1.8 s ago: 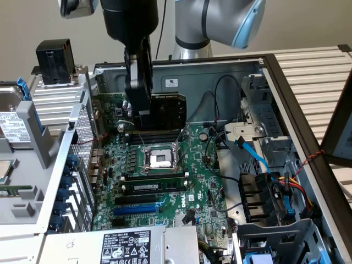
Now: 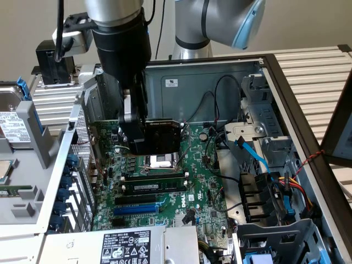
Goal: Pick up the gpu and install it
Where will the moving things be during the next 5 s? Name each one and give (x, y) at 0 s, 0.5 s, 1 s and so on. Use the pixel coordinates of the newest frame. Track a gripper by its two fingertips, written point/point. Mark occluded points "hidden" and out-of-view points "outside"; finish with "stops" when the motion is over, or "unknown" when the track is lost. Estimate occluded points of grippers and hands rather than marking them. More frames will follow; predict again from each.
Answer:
graphics card: (137, 137) (139, 143) (141, 148) (142, 154) (142, 159) (141, 163) (141, 164) (139, 167) (137, 169) (136, 171) (135, 174)
black two-finger gripper: (138, 146)/(139, 139) (139, 151)/(140, 144) (141, 156)/(141, 149) (142, 161)/(142, 155) (142, 167)/(142, 160) (141, 170)/(142, 163) (141, 172)/(141, 165) (139, 174)/(140, 168) (137, 176)/(137, 170) (136, 178)/(136, 172) (135, 181)/(136, 174)

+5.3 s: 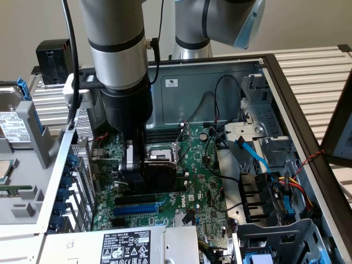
graphics card: (134, 175) (133, 177) (133, 180) (133, 183) (132, 184) (131, 185) (131, 186) (131, 187) stops
black two-finger gripper: (135, 183)/(135, 177) (134, 185)/(135, 179) (134, 188)/(135, 181) (134, 191)/(135, 184) (134, 192)/(134, 185) (133, 193)/(134, 186) (133, 194)/(133, 187) (132, 195)/(133, 188) stops

